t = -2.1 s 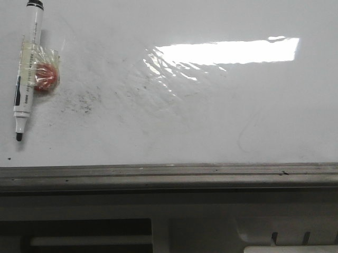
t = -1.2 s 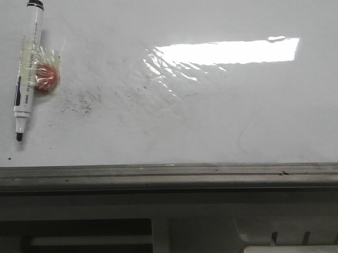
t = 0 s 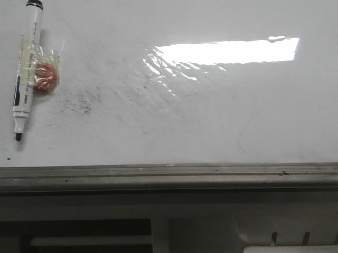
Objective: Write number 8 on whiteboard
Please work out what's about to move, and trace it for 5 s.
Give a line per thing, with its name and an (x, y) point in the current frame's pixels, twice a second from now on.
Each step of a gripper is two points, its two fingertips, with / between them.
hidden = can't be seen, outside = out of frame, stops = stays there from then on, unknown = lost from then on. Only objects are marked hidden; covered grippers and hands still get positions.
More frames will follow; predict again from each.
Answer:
white marker with taped red magnet: (31, 70) (31, 70) (31, 70) (31, 70) (31, 70) (45, 70) (84, 71) (104, 66) (112, 66) (111, 70) (131, 28)
left gripper: outside outside outside outside (30, 101)/(24, 96) (44, 108)/(38, 99) (71, 120)/(63, 104) (89, 116)/(81, 95) (97, 116)/(88, 93) (85, 108)/(74, 80) outside
right gripper: outside outside outside outside outside outside outside (117, 27)/(160, 32) (96, 42)/(142, 44) (98, 51)/(134, 49) outside

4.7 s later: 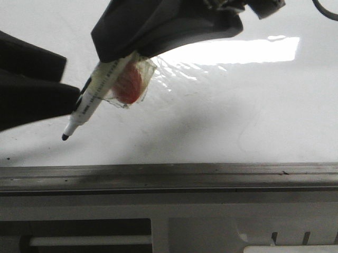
white marker with taped red magnet: (111, 71) (144, 0) (142, 6) (152, 7) (163, 7) hidden hidden (113, 15) (113, 53) (106, 57) (70, 58)
left gripper: (77, 101)/(64, 70) outside outside outside outside outside outside outside (120, 106)/(106, 82) (111, 97)/(98, 80) (78, 91)/(63, 79)
right gripper: (98, 52)/(135, 50) outside outside outside outside outside outside outside (96, 38)/(135, 33) (96, 37)/(135, 32) (90, 46)/(136, 47)

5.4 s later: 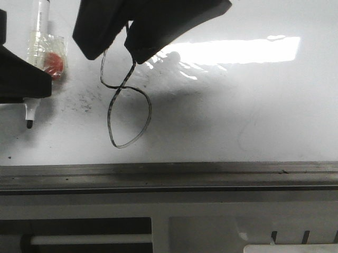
white marker with taped red magnet: (41, 59) (42, 61) (43, 63) (44, 64) (44, 64) (43, 65) (43, 65) (43, 65) stops
left gripper: (51, 86)/(36, 78) (37, 62)/(23, 56) (22, 38)/(10, 34) outside outside outside outside outside outside outside outside

